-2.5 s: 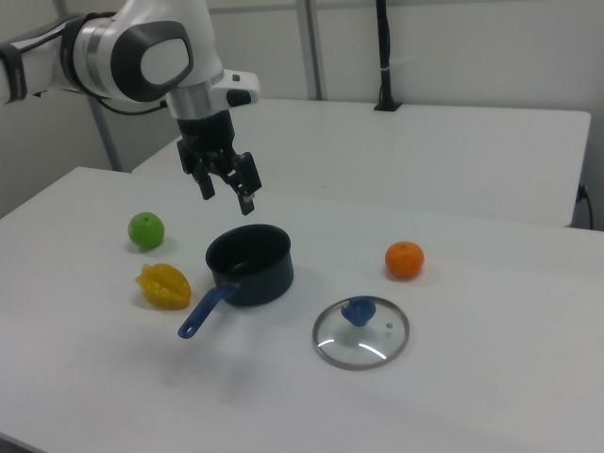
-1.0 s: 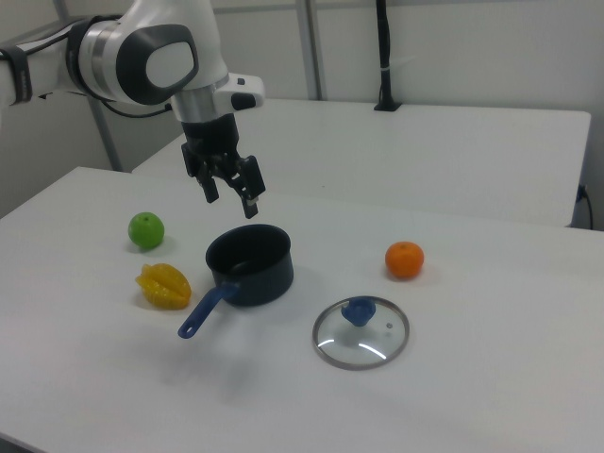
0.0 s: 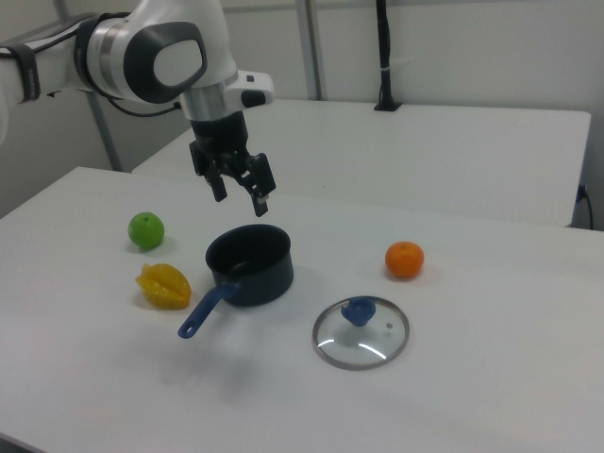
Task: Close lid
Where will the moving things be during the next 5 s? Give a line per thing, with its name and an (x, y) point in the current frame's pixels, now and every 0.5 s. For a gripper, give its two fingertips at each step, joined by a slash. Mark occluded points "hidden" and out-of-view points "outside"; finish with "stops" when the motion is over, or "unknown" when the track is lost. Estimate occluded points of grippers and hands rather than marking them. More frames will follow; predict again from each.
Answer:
black two-finger gripper: (221, 199)/(261, 215) (259, 220)/(301, 238) (296, 240)/(340, 260) (326, 261)/(370, 283) (348, 282)/(393, 305) (348, 291)/(391, 311) (344, 297)/(386, 316) (342, 303)/(382, 319) (345, 306)/(379, 320) (349, 305)/(378, 318) (344, 296)/(370, 308)

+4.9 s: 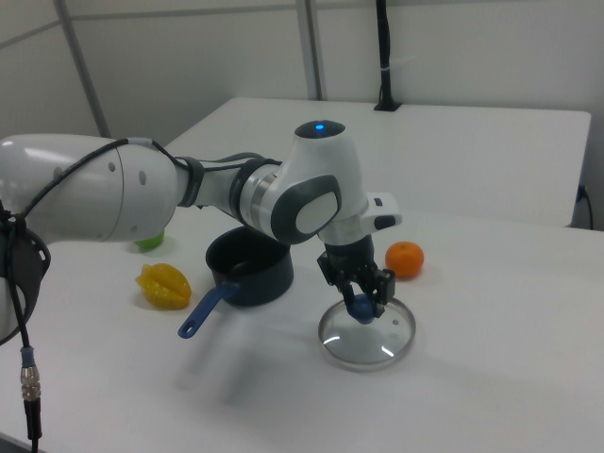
glass lid with blue knob: (366, 329) (338, 297) (309, 265) (287, 249) (270, 248) (253, 247) (248, 247) stops
black two-finger gripper: (351, 304)/(377, 316) (323, 273)/(349, 284) (295, 241)/(320, 251) (272, 227)/(297, 235) (255, 227)/(280, 234) (238, 227)/(262, 233) (229, 226)/(258, 232) (224, 225)/(260, 231) (225, 216)/(264, 224) (231, 201)/(269, 214) (235, 198)/(272, 214)

